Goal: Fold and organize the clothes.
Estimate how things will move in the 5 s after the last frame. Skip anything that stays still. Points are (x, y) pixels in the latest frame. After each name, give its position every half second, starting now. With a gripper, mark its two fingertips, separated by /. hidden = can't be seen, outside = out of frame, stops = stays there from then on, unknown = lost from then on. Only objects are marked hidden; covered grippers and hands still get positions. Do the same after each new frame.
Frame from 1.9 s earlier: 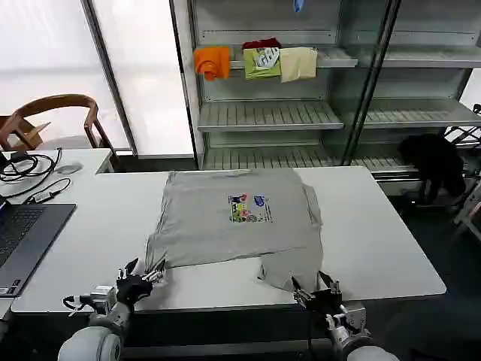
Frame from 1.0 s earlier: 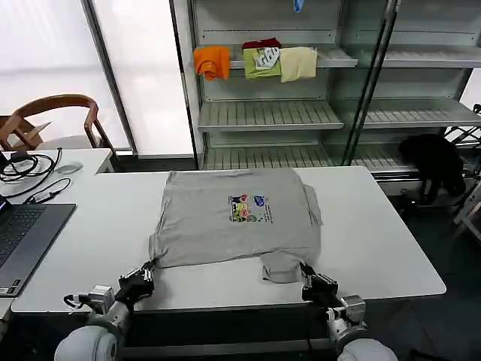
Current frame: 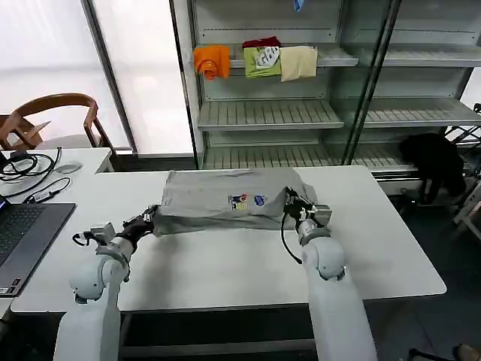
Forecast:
gray printed polo shirt: (236, 201) (236, 198) (236, 198) (236, 198) (236, 198) (237, 198) (236, 202) (235, 214) (233, 226) (228, 243) (226, 247)
robot's left gripper: (156, 206)/(156, 206) (157, 204)/(158, 204) (149, 198)/(172, 199) (143, 198)/(166, 199) (148, 219)/(171, 222) (156, 225)/(172, 226) (165, 226)/(166, 226) (161, 228)/(161, 228) (150, 250)/(150, 250) (125, 286)/(153, 283) (95, 277)/(126, 273)
robot's right gripper: (285, 183)/(285, 183) (284, 173)/(284, 173) (277, 175)/(300, 174) (290, 168)/(313, 168) (306, 198)/(329, 197) (312, 219)/(312, 219) (308, 225)/(308, 225) (309, 232)/(309, 232) (311, 255)/(311, 255) (300, 281)/(327, 276) (303, 248)/(332, 245)

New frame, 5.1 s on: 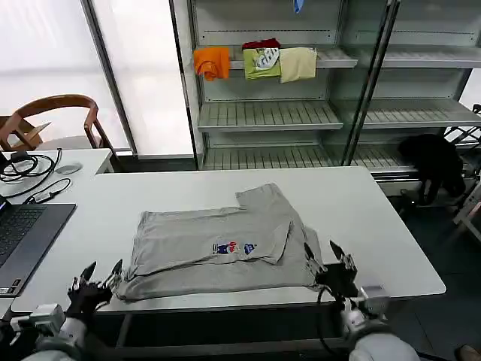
gray printed polo shirt: (225, 247) (225, 247) (225, 247) (225, 247) (225, 247) (224, 246) (223, 247) (221, 255) (221, 263) stops
robot's left gripper: (95, 267)/(125, 263) (124, 213)/(148, 212) (134, 207)/(156, 208) (144, 212)/(146, 212) (151, 214)/(151, 214) (149, 202)/(149, 202) (146, 205)/(146, 205) (137, 216)/(137, 216) (137, 232)/(138, 232) (131, 246)/(153, 247) (118, 253)/(144, 254)
robot's right gripper: (299, 235)/(328, 232) (275, 187)/(297, 185) (265, 185)/(285, 182) (274, 190)/(274, 190) (273, 191)/(273, 191) (267, 181)/(267, 181) (264, 189)/(264, 189) (282, 216)/(282, 216) (292, 235)/(292, 235) (281, 247)/(305, 243) (294, 228)/(319, 225)

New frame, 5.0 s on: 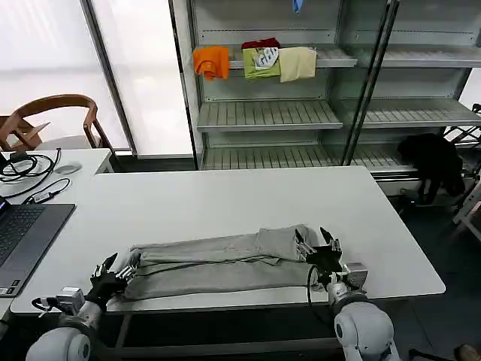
gray printed polo shirt: (221, 265) (223, 265) (194, 263) (164, 260) (123, 255) (149, 258) (166, 261) (169, 261) stops
robot's left gripper: (118, 253)/(144, 254) (135, 263)/(135, 263) (144, 265)/(144, 265) (125, 254)/(125, 254) (42, 218)/(42, 218) (120, 219)/(120, 219) (197, 242)/(197, 242) (201, 243)/(226, 249) (183, 233)/(210, 236) (110, 237)/(137, 239) (120, 248)/(143, 249)
robot's right gripper: (294, 228)/(319, 225) (292, 207)/(319, 205) (296, 201)/(323, 200) (297, 201)/(324, 200) (293, 208)/(318, 206) (299, 214)/(324, 211) (301, 217)/(326, 213) (297, 219)/(322, 214) (298, 218)/(323, 214) (293, 218)/(318, 214) (295, 221)/(320, 216)

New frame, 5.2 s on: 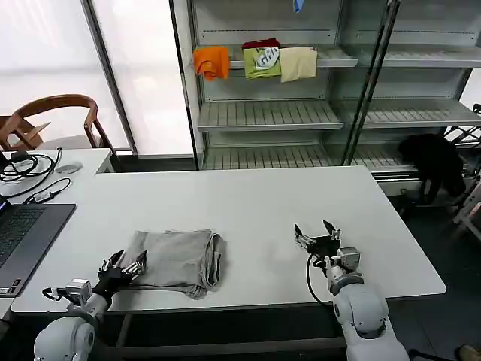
gray printed polo shirt: (171, 262) (132, 252) (94, 243) (60, 231) (107, 242) (177, 236) (201, 232) (215, 231) (220, 232) (223, 233) (229, 234)
robot's left gripper: (135, 253)/(135, 253) (144, 254)/(144, 254) (119, 239)/(119, 239) (36, 198)/(37, 198) (117, 228)/(118, 228) (206, 229)/(207, 230) (226, 207)/(250, 211) (209, 184)/(234, 186) (167, 187)/(192, 186) (147, 195)/(173, 194) (148, 202)/(173, 200)
robot's right gripper: (295, 222)/(320, 218) (296, 223)/(321, 219) (296, 222)/(321, 218) (288, 224)/(312, 220) (297, 231)/(321, 227) (302, 231)/(326, 227) (291, 227)/(316, 223) (258, 223)/(281, 222) (250, 230)/(250, 230) (253, 235)/(253, 235) (259, 235)/(281, 238)

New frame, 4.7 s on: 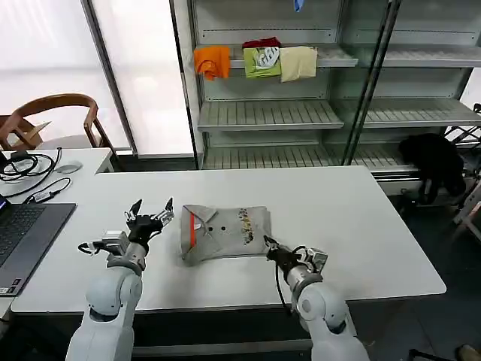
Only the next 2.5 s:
robot's left gripper: (145, 198)/(171, 197) (147, 203)/(173, 202) (141, 206)/(166, 205) (124, 214)/(150, 212) (117, 229)/(142, 225) (120, 235)/(144, 230)
robot's right gripper: (260, 235)/(260, 235) (259, 235)/(282, 235) (269, 231)/(294, 227) (311, 221)/(337, 215) (329, 217)/(356, 211) (340, 216)/(367, 211)

